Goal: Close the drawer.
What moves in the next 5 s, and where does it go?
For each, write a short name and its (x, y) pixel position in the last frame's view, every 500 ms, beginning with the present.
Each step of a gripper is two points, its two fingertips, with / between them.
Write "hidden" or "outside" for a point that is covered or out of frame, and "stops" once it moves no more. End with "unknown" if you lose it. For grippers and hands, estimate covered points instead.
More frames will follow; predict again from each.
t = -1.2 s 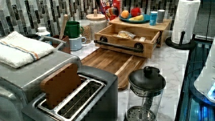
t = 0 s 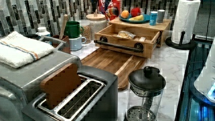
wooden drawer with black handle: (127, 40) (127, 40) (127, 40) (127, 40) (127, 40) (127, 40) (128, 39) (130, 37) (133, 35) (136, 33) (136, 33)
black robot gripper: (103, 9)/(108, 7) (104, 23)/(110, 21) (104, 33)/(109, 31) (104, 42)/(107, 40) (105, 49)/(107, 47) (110, 55)/(111, 53) (116, 53)/(117, 51) (118, 50)/(120, 48) (122, 46)/(123, 45) (127, 42)/(128, 41) (127, 41)/(128, 40)

